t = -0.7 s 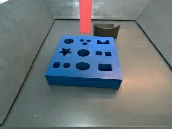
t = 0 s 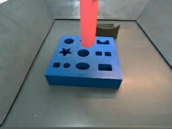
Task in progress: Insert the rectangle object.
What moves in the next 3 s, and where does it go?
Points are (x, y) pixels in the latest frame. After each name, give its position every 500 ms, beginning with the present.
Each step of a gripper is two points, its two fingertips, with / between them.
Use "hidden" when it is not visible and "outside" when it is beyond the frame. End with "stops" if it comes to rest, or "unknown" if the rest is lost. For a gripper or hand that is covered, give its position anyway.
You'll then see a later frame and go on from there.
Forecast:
red rectangular peg: (89, 15) (92, 25) (107, 29) (110, 27) (112, 33) (108, 43) (105, 53)
gripper: outside (100, 13)/(86, 10) (113, 20)/(102, 15) (114, 18)/(107, 13) (112, 27)/(109, 20) (109, 39)/(107, 32) (105, 48)/(104, 40)

